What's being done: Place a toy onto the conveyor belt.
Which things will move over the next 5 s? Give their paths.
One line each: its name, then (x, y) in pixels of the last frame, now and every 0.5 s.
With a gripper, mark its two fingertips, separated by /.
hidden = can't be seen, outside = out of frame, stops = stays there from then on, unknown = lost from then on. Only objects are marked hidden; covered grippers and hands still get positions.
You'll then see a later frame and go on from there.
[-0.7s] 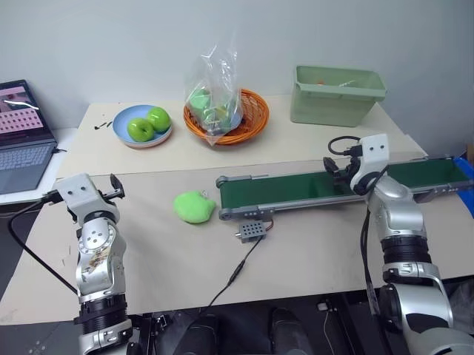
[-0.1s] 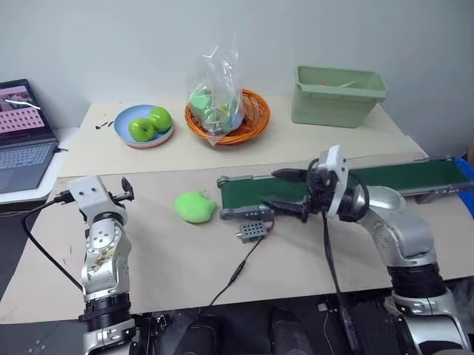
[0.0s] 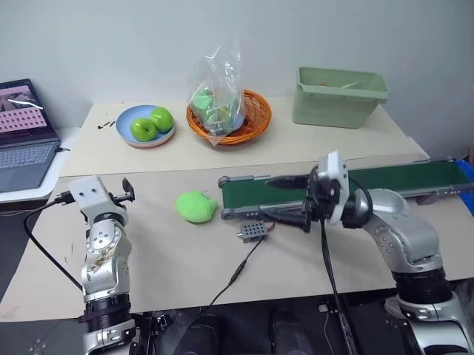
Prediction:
green plush toy: (196, 206) (201, 206) (206, 206) (208, 207) (180, 180) (198, 176) (252, 195) (245, 183) (238, 178) (261, 178) (299, 174)
left gripper: (91, 183)/(124, 178) (151, 198)/(167, 197) (193, 201)/(198, 201) (202, 201)/(207, 202) (173, 179)/(181, 182) (191, 175)/(200, 178) (245, 194)/(252, 194) (235, 176)/(241, 176) (216, 171)/(220, 181) (175, 165)/(190, 176) (144, 158)/(166, 160)
right gripper: (258, 214)/(265, 183) (258, 226)/(265, 195) (259, 230)/(266, 200) (261, 226)/(269, 197) (262, 225)/(270, 196) (262, 223)/(271, 194) (263, 220)/(272, 191) (264, 218)/(273, 190) (265, 218)/(273, 189) (266, 216)/(276, 188) (268, 209)/(280, 182)

